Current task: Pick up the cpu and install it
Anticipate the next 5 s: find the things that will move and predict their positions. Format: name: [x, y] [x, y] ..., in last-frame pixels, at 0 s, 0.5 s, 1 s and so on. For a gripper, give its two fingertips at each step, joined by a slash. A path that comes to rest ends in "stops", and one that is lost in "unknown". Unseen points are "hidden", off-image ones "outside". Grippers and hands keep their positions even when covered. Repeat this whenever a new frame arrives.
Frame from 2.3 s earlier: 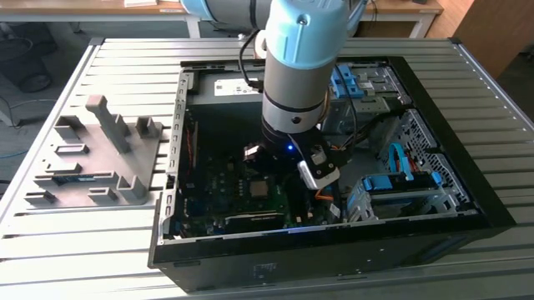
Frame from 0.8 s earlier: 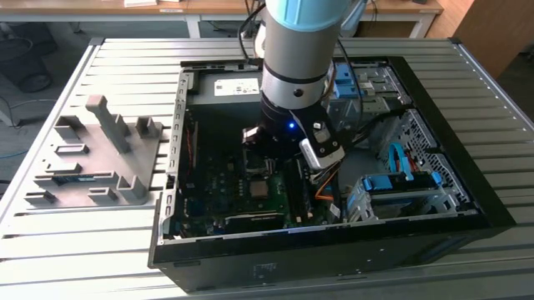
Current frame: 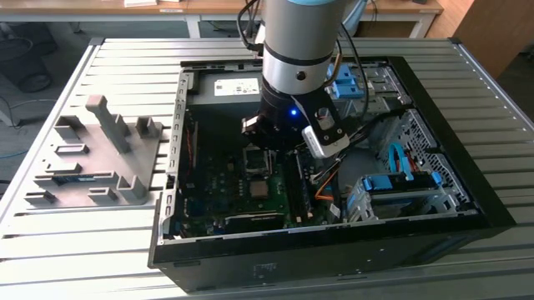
gripper: [282, 161]/[282, 161] [282, 160]/[282, 160] [282, 160]/[282, 160] [282, 160]/[282, 160] [282, 160]/[282, 160] [281, 152]/[280, 152] [279, 149]/[279, 149] [278, 150]/[278, 150] [277, 151]/[277, 151] stops

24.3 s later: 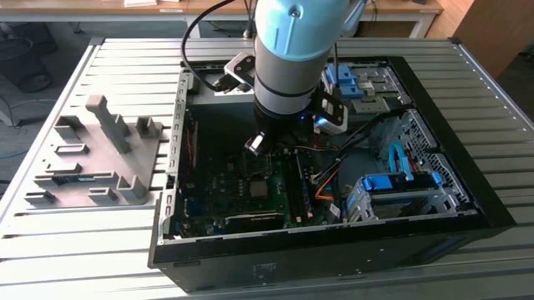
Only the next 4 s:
metal CPU socket load plate: [256, 163] [256, 165] [256, 166] [256, 168] [257, 169] [257, 171] [258, 176] [258, 184] [259, 189]
gripper: [274, 147]/[274, 148] [274, 150]/[274, 150] [274, 153]/[274, 153] [274, 155]/[274, 155] [275, 156]/[275, 156] [275, 158]/[275, 158] [275, 160]/[275, 161] [275, 162]/[275, 162] [275, 167]/[275, 167]

